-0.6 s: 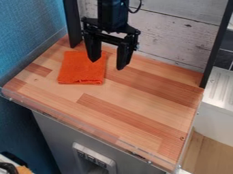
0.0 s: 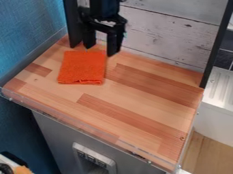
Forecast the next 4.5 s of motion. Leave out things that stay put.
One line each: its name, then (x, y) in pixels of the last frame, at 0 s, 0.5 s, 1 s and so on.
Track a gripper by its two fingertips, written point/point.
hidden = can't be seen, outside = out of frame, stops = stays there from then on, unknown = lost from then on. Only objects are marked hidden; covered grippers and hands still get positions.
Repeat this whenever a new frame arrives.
orange folded cloth: (83, 68) (83, 68) (83, 68) (83, 68) (83, 68) (82, 68) (82, 68) (81, 69) (79, 70) (78, 71)
black robot gripper: (88, 49)/(110, 57) (85, 43)/(100, 52) (81, 37)/(91, 48) (79, 35)/(83, 46) (80, 46)/(80, 59) (81, 55)/(80, 68) (80, 59)/(80, 72) (77, 60)/(84, 71) (75, 61)/(89, 70) (72, 62)/(94, 69)

